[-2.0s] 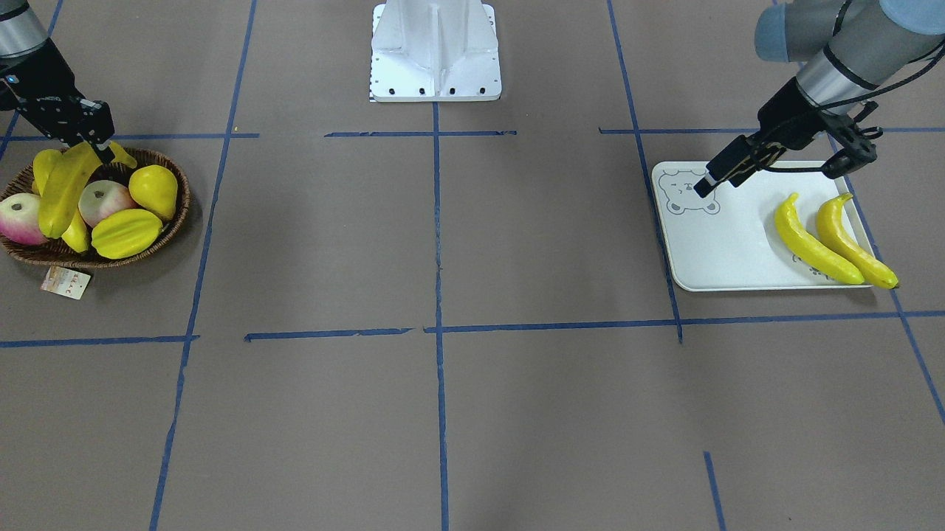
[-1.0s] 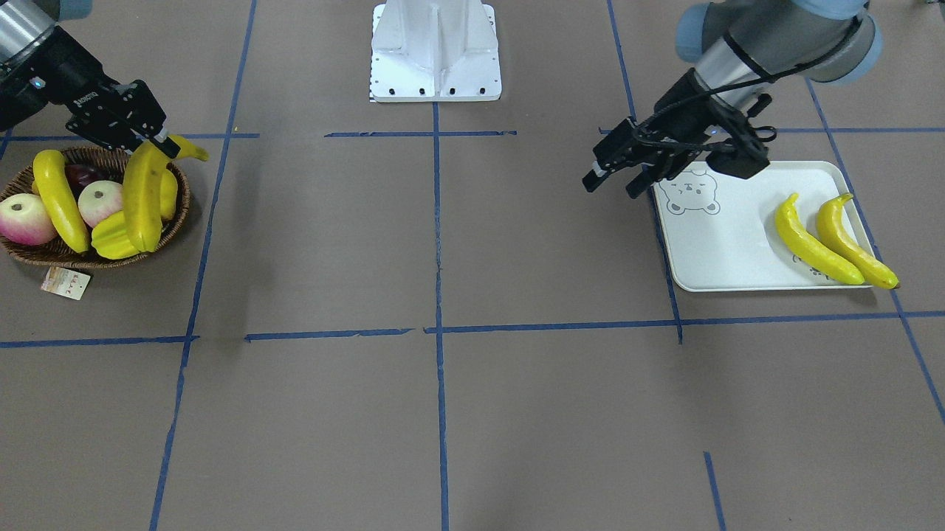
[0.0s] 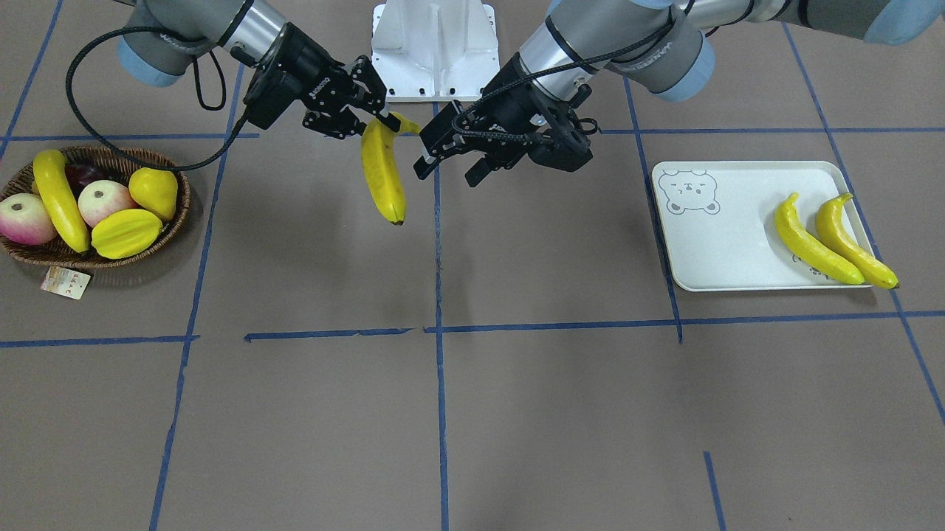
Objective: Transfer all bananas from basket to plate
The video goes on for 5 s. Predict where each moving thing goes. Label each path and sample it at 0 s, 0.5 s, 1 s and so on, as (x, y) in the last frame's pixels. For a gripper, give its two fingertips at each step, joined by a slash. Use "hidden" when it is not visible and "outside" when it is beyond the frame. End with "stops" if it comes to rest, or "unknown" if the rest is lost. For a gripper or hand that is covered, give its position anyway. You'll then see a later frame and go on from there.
yellow banana: (382, 168) (410, 153) (421, 148) (424, 149) (444, 160) (495, 163) (578, 158) (661, 154) (727, 187) (761, 210) (769, 223)
robot's left gripper: (467, 184)/(420, 176) (449, 193)/(406, 191) (440, 191)/(401, 189) (429, 195)/(412, 194) (441, 202)/(425, 202) (491, 225)/(476, 228) (585, 213)/(568, 219) (696, 200)/(679, 210) (768, 219)/(753, 230) (803, 262)/(792, 272) (814, 273)/(805, 284)
robot's right gripper: (396, 130)/(380, 143) (436, 113)/(420, 127) (438, 111)/(422, 126) (438, 113)/(421, 128) (438, 104)/(400, 137) (400, 132)/(357, 157) (326, 159)/(281, 179) (257, 179)/(202, 193) (189, 163)/(125, 177) (172, 162)/(106, 177) (172, 161)/(105, 177)

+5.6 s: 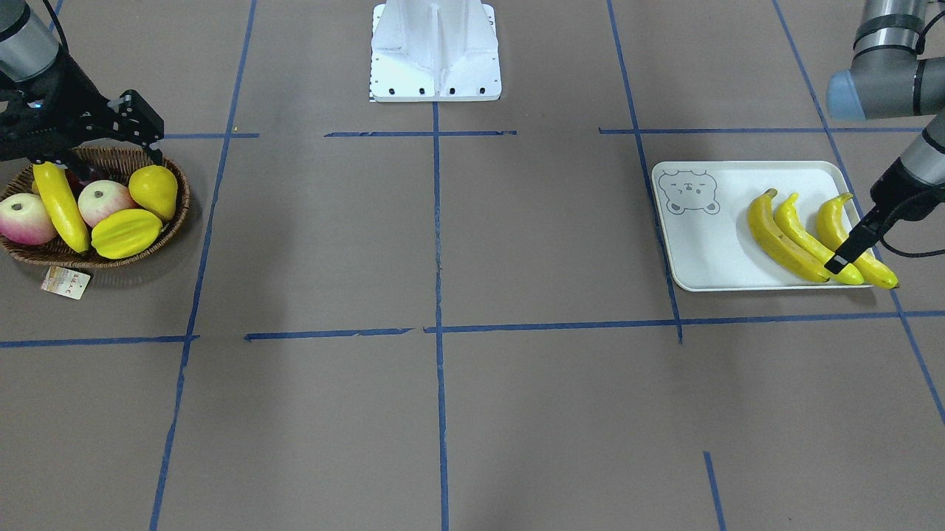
yellow banana: (59, 199) (59, 199) (59, 199) (59, 199) (59, 199) (63, 197) (87, 197) (144, 201) (200, 204) (316, 192) (373, 184)
robot's left gripper: (852, 247)/(829, 270) (792, 206)/(760, 224) (741, 189)/(703, 204) (737, 189)/(698, 203) (733, 189)/(694, 203) (730, 188)/(691, 202) (727, 188)/(688, 202) (701, 188)/(659, 199) (632, 179)/(586, 181) (575, 167)/(527, 166) (525, 176)/(478, 177)
robot's right gripper: (157, 161)/(90, 175) (94, 144)/(24, 160) (63, 157)/outside (67, 167)/(4, 182) (74, 169)/(17, 183) (66, 175)/(40, 181) (72, 161)/(47, 168) (93, 160)/(68, 170) (188, 173)/(166, 183) (323, 158)/(302, 169) (424, 141)/(405, 154)

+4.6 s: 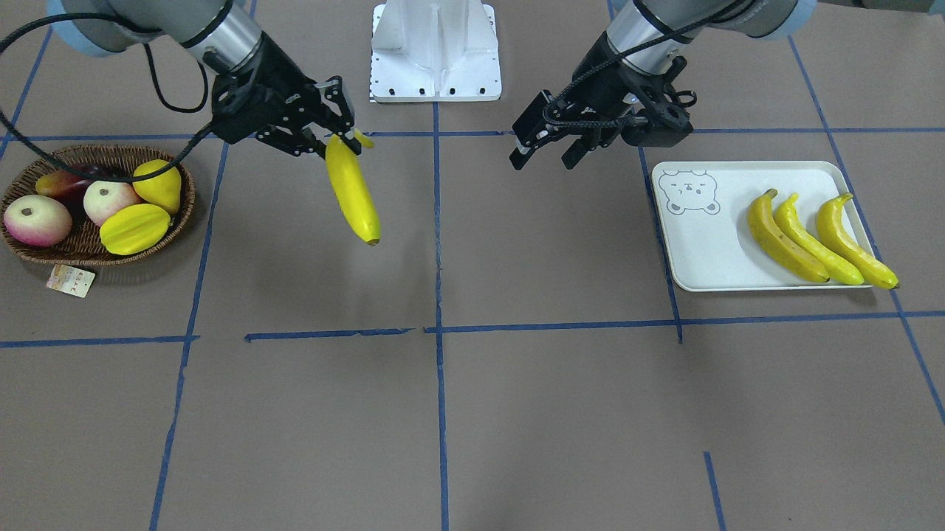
yellow banana: (351, 187) (381, 182) (412, 177) (442, 172) (444, 171) (468, 181) (516, 200) (583, 214) (664, 223) (746, 232) (769, 243)
robot's left gripper: (563, 167)/(515, 167) (509, 183)/(464, 184) (483, 195)/(440, 196) (468, 192)/(429, 196) (451, 196)/(434, 198) (452, 196)/(436, 198) (499, 219)/(484, 223) (613, 235)/(597, 242) (725, 227)/(710, 236) (791, 242)/(782, 256) (802, 258)/(794, 273)
robot's right gripper: (359, 151)/(338, 162) (437, 141)/(419, 154) (448, 139)/(430, 152) (448, 139)/(430, 152) (448, 139)/(430, 152) (455, 128)/(417, 155) (445, 132)/(402, 160) (381, 153)/(330, 169) (293, 163)/(236, 176) (197, 175)/(135, 192) (178, 177)/(115, 194)

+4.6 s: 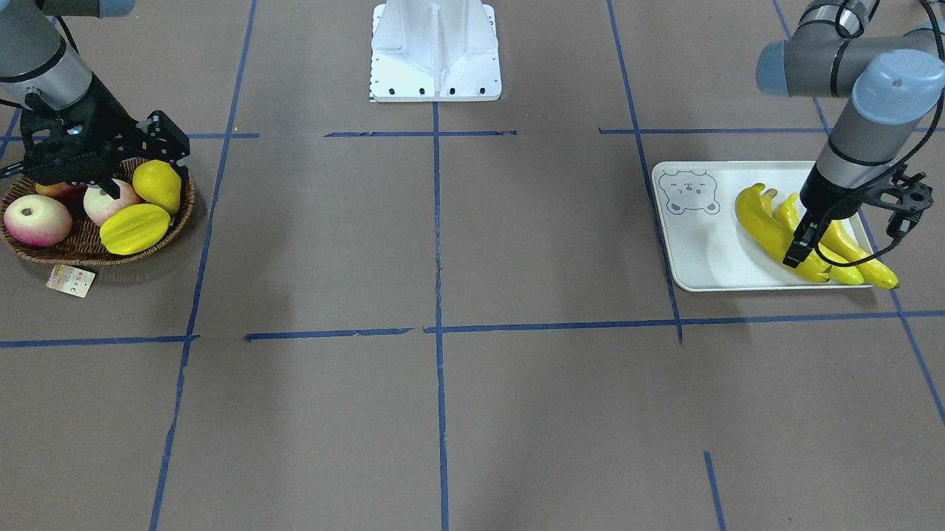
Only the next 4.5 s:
yellow banana: (769, 235) (768, 247) (767, 257) (766, 264) stops
robot's left gripper: (796, 249)/(788, 263) (804, 255)/(793, 276) (814, 243)/(788, 274) (881, 217)/(840, 234) outside/(912, 193) outside outside outside outside outside
robot's right gripper: (186, 176)/(123, 194) (177, 177)/(114, 194) (163, 178)/(99, 195) (79, 179)/(9, 198) outside outside outside outside stops

